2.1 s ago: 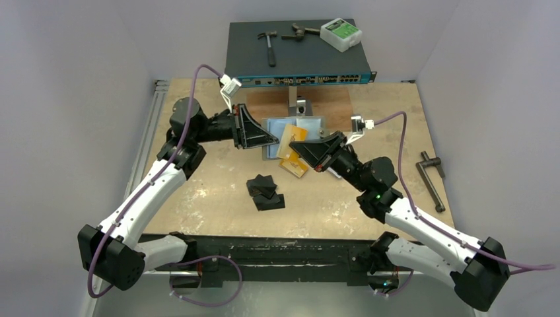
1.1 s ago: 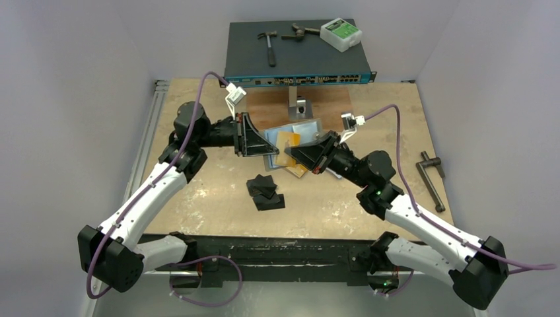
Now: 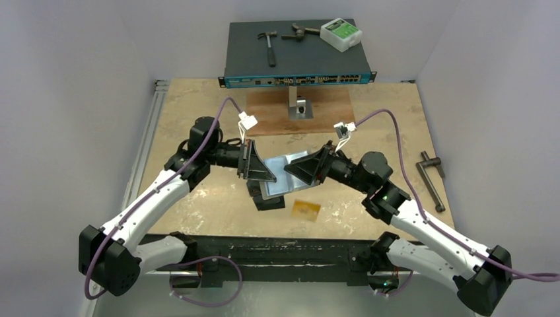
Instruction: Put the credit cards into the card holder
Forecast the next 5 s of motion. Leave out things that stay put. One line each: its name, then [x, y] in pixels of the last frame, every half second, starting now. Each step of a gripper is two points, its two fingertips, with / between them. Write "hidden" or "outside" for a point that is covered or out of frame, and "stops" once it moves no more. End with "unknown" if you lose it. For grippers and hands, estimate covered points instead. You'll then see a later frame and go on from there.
blue-grey card holder: [288, 173] [293, 184] [302, 204] stops
orange credit card: [306, 210] [311, 263] stops
orange credit card: hidden [295, 166] [295, 166] [295, 166] [295, 166] [295, 166] [296, 166] [298, 167] [301, 168] [304, 168] [306, 169]
robot's left gripper: [276, 178]/[276, 178] [282, 186]/[283, 186] [291, 201]/[295, 201] [278, 192]/[288, 197] [271, 166]/[283, 181] [266, 158]/[278, 175] [270, 148]/[282, 167] [272, 148]/[284, 167] [274, 149]/[286, 168] [274, 151]/[285, 170] [269, 150]/[282, 167]
robot's right gripper: [285, 166]/[291, 161] [296, 177]/[307, 177] [305, 178]/[322, 182] [295, 173]/[312, 177] [292, 160]/[310, 164] [290, 158]/[307, 159] [295, 164]/[305, 164] [302, 165]/[307, 166] [305, 167]/[312, 169] [305, 167]/[308, 168] [309, 165]/[310, 165]

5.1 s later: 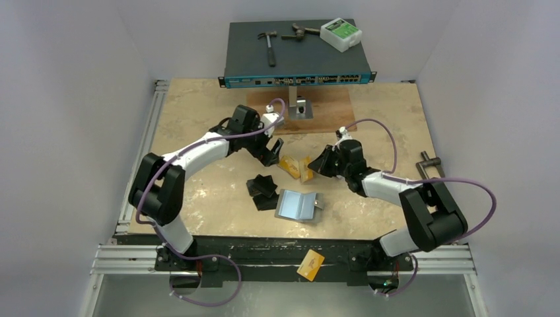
orange credit card: [307, 169] [304, 160] [298, 156] [292, 152] [292, 161] [297, 182] [302, 202] [304, 205] [306, 206] stops
robot's left gripper: [264, 147]/[279, 162] [274, 155]/[285, 159] [286, 148]/[287, 147] [286, 149]/[286, 149] [285, 148]/[285, 148] [283, 152]/[284, 151] [285, 174]/[287, 182] [279, 189]/[276, 201] [273, 190]/[263, 201] [282, 201]/[272, 208] [289, 204]/[279, 209]
robot's right gripper: [309, 165]/[309, 165] [309, 157]/[309, 157] [301, 151]/[302, 151] [297, 148]/[297, 148] [292, 149]/[292, 149] [290, 152]/[290, 152] [299, 199]/[299, 199] [306, 212]/[307, 212] [307, 210]/[308, 210] [307, 206]/[308, 207] [306, 206]/[307, 206]

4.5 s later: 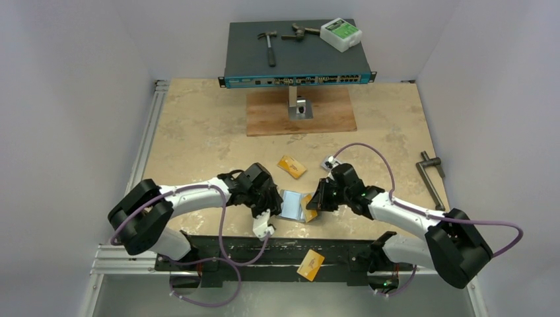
robot's left gripper: [282, 202]/[272, 208] [289, 204]/[279, 209] [289, 207]/[281, 211] [290, 209]/[282, 212] stops

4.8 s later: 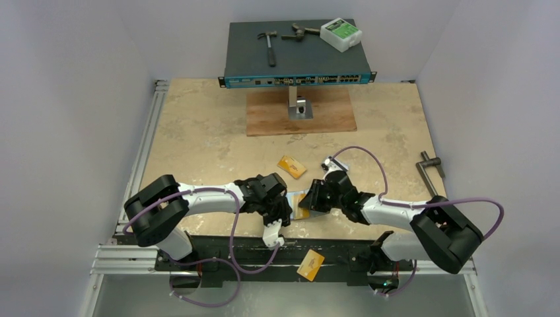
robot's left gripper: [292, 212]/[285, 214] [292, 212]/[286, 215] [291, 212]/[285, 214] [293, 209]/[288, 211] [296, 204]/[291, 206] stops
robot's right gripper: [299, 204]/[303, 205] [298, 204]/[308, 206] [298, 204]/[311, 207] [299, 204]/[312, 207] [294, 201]/[307, 203] [293, 197]/[311, 199] [306, 192]/[317, 192] [309, 214]/[311, 214] [303, 219]/[304, 219] stops

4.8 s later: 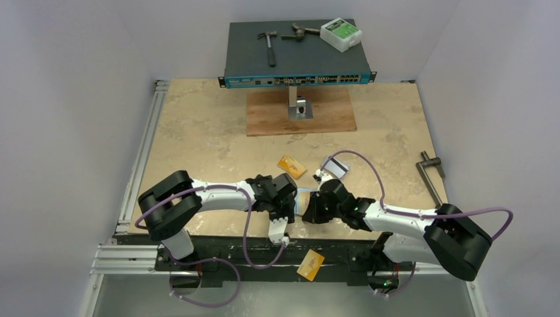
robot's left gripper: [294, 204]/[289, 205] [293, 205]/[288, 205] [289, 208]/[285, 209] [278, 211]/[274, 214] [305, 156]/[297, 181] [329, 142]/[325, 167] [333, 145]/[328, 168] stops
robot's right gripper: [302, 218]/[303, 217] [301, 214]/[302, 214] [295, 199]/[305, 198] [323, 151]/[346, 157] [339, 153]/[360, 162] [337, 152]/[357, 161] [337, 155]/[353, 163] [336, 155]/[352, 163] [335, 153]/[348, 161] [333, 155]/[343, 162] [333, 161]/[342, 167]

